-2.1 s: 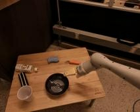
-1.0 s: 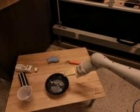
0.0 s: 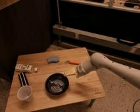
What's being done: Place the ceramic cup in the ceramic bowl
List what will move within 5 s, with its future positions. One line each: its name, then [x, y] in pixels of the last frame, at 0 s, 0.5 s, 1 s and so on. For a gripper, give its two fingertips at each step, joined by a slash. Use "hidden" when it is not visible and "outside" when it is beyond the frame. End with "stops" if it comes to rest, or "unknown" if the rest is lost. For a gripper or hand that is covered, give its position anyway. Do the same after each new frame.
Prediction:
robot's right gripper: [65, 74]/[75, 75] [63, 73]/[73, 73] [50, 70]/[63, 66] [42, 77]/[54, 70] [33, 81]/[45, 72] [25, 84]/[37, 74] [26, 83]/[37, 73] [25, 84]/[36, 75] [25, 88]/[37, 77] [24, 89]/[35, 79] [24, 91]/[35, 80]

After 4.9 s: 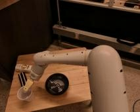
translucent white cup: [25, 93] [25, 93] [26, 93] [29, 91] [34, 87] [41, 81] [47, 76] [50, 75] [50, 75] [53, 75] [56, 76]
robot's right gripper: [24, 91]/[35, 80] [24, 91]/[34, 81] [26, 90]/[33, 84] [30, 87]/[31, 86] [35, 83]/[35, 83] [44, 76]/[45, 75] [52, 72]/[52, 72] [53, 71]/[54, 71] [53, 72]/[54, 72] [57, 72]/[57, 72] [58, 73]/[62, 72]

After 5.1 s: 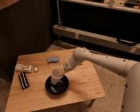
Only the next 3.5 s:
translucent white cup: [57, 76] [58, 77] [58, 79] stops
robot's right gripper: [57, 74]/[63, 72] [56, 75]/[67, 72] stops

